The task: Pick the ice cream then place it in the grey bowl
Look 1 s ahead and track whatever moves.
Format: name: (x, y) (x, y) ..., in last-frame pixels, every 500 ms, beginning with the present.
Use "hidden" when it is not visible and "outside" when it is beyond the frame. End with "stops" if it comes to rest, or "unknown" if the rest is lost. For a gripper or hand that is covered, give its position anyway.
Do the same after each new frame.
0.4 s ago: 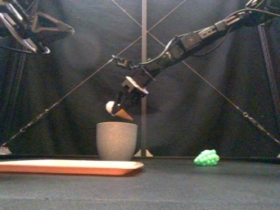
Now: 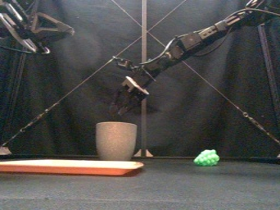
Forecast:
robot's right gripper: (126, 83) (150, 23) outside

